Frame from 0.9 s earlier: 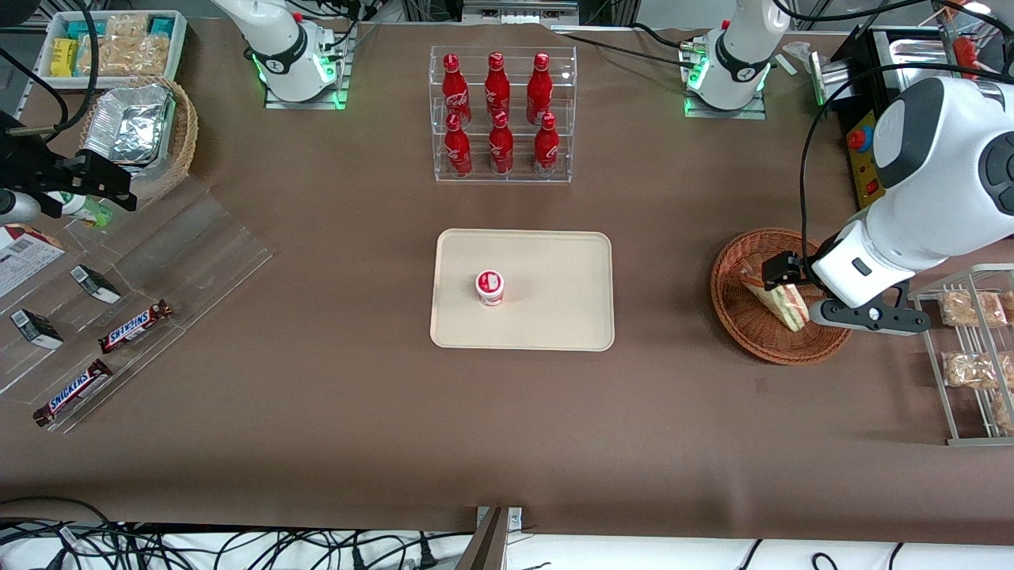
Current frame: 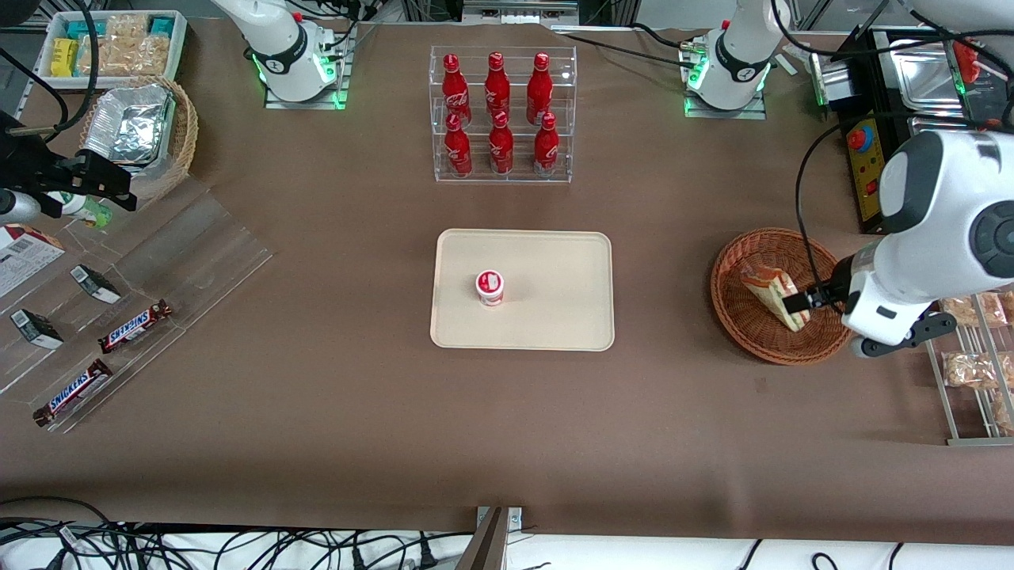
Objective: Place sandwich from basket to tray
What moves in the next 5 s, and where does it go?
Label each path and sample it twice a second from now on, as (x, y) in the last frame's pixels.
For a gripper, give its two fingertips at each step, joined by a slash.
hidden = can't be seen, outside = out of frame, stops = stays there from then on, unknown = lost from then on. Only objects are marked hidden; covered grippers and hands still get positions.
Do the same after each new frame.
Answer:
wrapped triangular sandwich: (776, 296) (776, 296) (776, 296) (776, 296) (776, 296) (776, 296) (776, 296) (771, 295) (736, 289) (682, 281) (596, 276)
gripper: (789, 307)/(839, 288) (774, 332)/(812, 303) (770, 324)/(806, 297) (768, 313)/(802, 283) (760, 305)/(793, 276) (759, 297)/(794, 268) (768, 290)/(784, 275) (765, 288)/(777, 278) (764, 276)/(781, 268) (663, 255)/(681, 251) (582, 250)/(599, 249)

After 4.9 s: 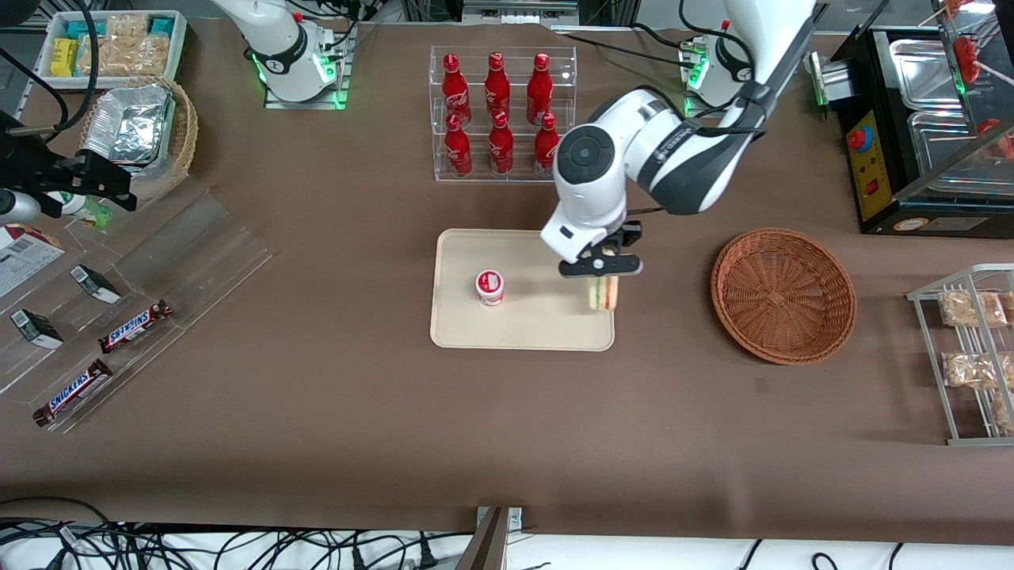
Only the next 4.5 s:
wrapped triangular sandwich: (602, 277) (564, 271) (568, 279) stops
gripper: (591, 251)/(609, 250) (557, 250)/(573, 249) (561, 261)/(577, 260) (562, 265)/(577, 264) (550, 267)/(586, 264) (555, 271)/(603, 265) (628, 292)/(682, 284) (665, 299)/(720, 291) (719, 297)/(777, 297) (779, 297)/(838, 303)

